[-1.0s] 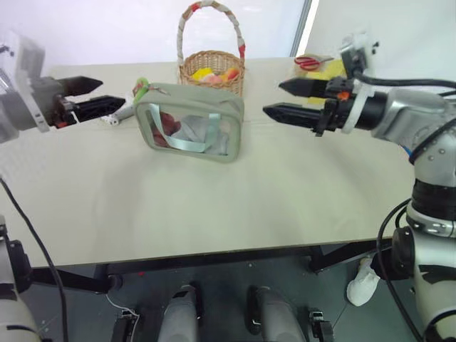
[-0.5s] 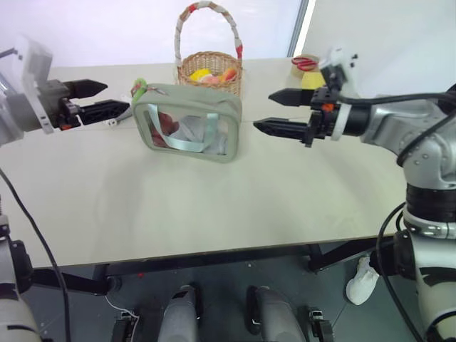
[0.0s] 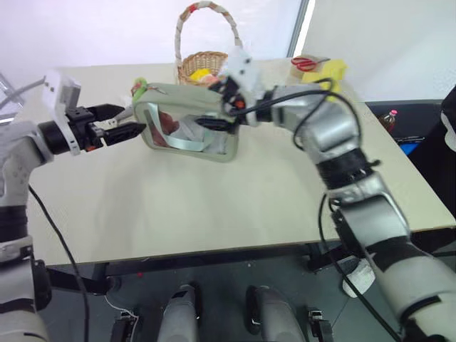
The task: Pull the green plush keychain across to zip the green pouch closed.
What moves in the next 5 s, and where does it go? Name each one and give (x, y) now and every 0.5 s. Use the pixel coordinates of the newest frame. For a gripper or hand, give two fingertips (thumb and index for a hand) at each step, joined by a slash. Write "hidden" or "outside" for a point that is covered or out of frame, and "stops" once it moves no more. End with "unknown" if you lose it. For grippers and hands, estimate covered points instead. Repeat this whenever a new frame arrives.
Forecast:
green pouch with clear window: (188, 123) (188, 123) (191, 128) (195, 138) (199, 148) stops
green plush keychain: (140, 90) (140, 90) (141, 98) (143, 112) (144, 125) (144, 125) (144, 125) (151, 115) (160, 103) (175, 108) (186, 111)
left gripper: (125, 108)/(147, 126) (121, 110)/(146, 127) (118, 106)/(144, 122) (117, 105)/(142, 122) (116, 105)/(141, 121) (101, 100)/(128, 115) (117, 116)/(142, 129) (136, 110)/(151, 119) (151, 98)/(158, 105) (172, 105)/(175, 109) (149, 102)/(170, 127)
right gripper: (208, 88)/(195, 120) (204, 105)/(197, 120) (208, 116)/(205, 127) (215, 124)/(212, 140) (222, 133)/(219, 153) (247, 134)/(243, 160) (249, 140)/(243, 148) (247, 139)/(242, 147) (246, 137)/(241, 145) (244, 135)/(239, 143) (244, 134)/(239, 141)
human hand: outside outside outside outside outside (435, 114)/(438, 120) (437, 144)/(440, 151) (413, 137)/(419, 144) (390, 128)/(398, 136) (380, 124)/(387, 133) (407, 139)/(411, 146)

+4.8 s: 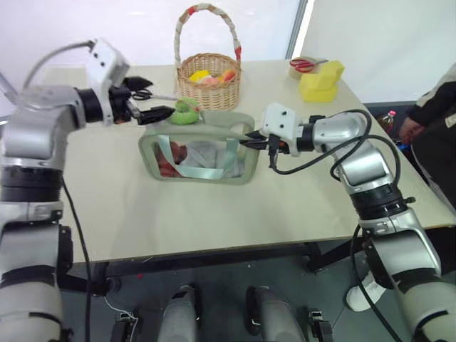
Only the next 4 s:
green plush keychain: (185, 112) (186, 110) (187, 109) (187, 108) (186, 108) (195, 99) (242, 84) (276, 125) hidden
left gripper: (153, 83)/(175, 110) (143, 129)/(161, 153) (150, 133)/(158, 144) (152, 135)/(157, 140) (153, 135)/(158, 140) (154, 135)/(159, 140) (153, 135)/(159, 141) (157, 134)/(163, 139) (158, 134)/(164, 141)
right gripper: (244, 135)/(239, 142) (244, 133)/(238, 140) (244, 133)/(238, 140) (223, 103)/(217, 123) (198, 92)/(190, 115) (196, 95)/(190, 108) (239, 85)/(236, 89) (272, 124)/(270, 129) (261, 152)/(259, 157)
human hand: (400, 136)/(405, 143) (416, 143)/(420, 150) (396, 132)/(401, 140) (397, 134)/(402, 142) (405, 137)/(410, 145) (399, 133)/(404, 141) outside (417, 141)/(422, 148) (409, 134)/(413, 141)

